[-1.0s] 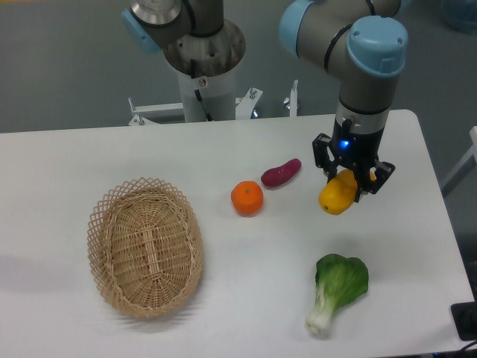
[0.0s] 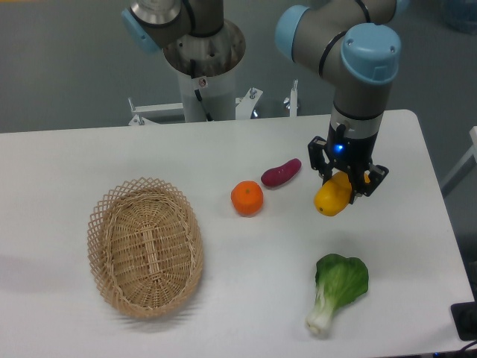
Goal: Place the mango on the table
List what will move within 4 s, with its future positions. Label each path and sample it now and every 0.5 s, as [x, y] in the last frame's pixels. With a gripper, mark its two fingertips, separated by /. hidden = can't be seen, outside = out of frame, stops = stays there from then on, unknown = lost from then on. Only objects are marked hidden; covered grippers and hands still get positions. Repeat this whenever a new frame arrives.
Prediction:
yellow mango: [340, 191] [347, 203] [339, 212] [321, 214] [314, 215] [313, 218] stops
gripper: [349, 199]/[329, 188] [352, 207]/[332, 197] [354, 221]/[336, 212] [325, 218]/[309, 208] [322, 218]/[303, 205] [346, 223]/[311, 203] [381, 211]/[340, 193] [410, 179]/[366, 158] [412, 165]/[370, 142]

